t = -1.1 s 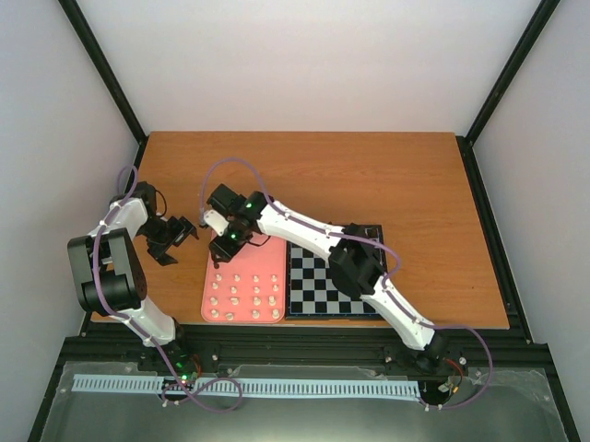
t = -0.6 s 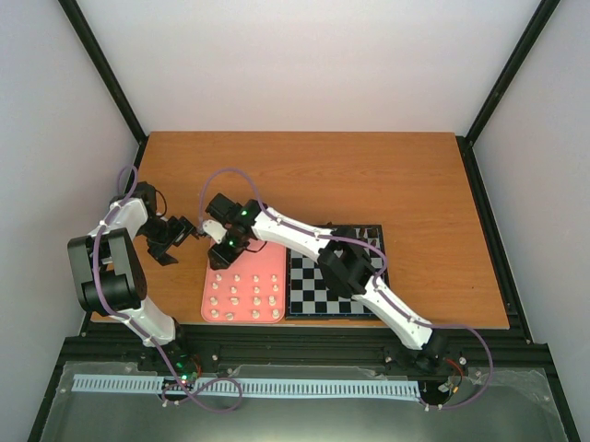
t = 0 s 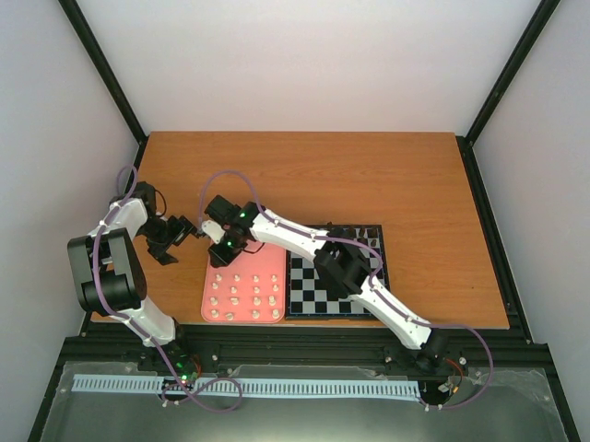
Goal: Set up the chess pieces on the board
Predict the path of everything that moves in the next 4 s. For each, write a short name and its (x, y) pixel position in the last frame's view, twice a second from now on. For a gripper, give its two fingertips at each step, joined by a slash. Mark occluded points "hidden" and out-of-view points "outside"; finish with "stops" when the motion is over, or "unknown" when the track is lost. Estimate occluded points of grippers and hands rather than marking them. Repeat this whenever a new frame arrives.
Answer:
robot's right gripper: (214, 266)/(217, 263) (223, 256)/(225, 255) (294, 219)/(296, 218) (301, 235)/(303, 234) (293, 243)/(295, 241) (296, 241)/(298, 240) (295, 241)/(297, 239) (291, 243)/(299, 238) (285, 230)/(314, 212)

